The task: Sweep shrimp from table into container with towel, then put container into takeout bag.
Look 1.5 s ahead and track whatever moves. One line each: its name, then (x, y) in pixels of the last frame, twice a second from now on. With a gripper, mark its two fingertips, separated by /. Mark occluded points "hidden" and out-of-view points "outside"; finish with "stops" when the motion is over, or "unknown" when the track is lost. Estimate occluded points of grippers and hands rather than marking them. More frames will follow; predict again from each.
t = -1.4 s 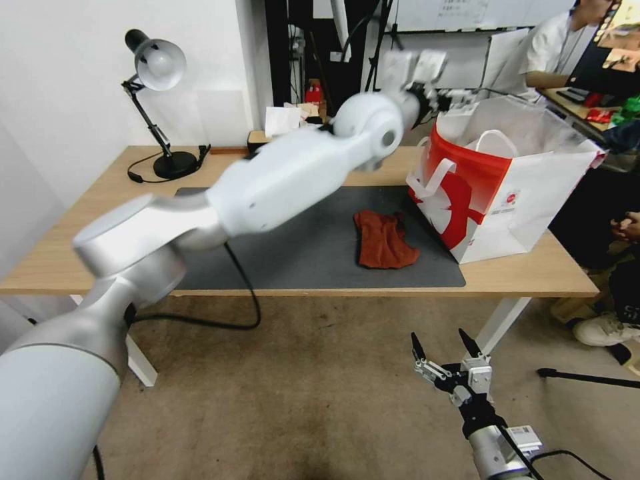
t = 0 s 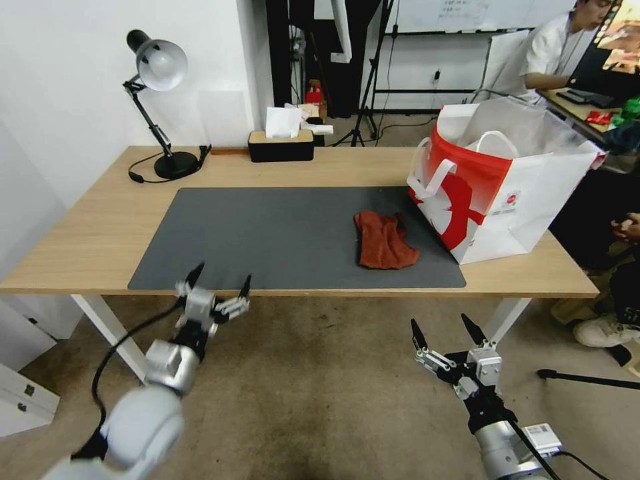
robot's left gripper: (207, 257)/(252, 269) (177, 300)/(226, 303) (177, 313)/(225, 317) (177, 313)/(226, 316)

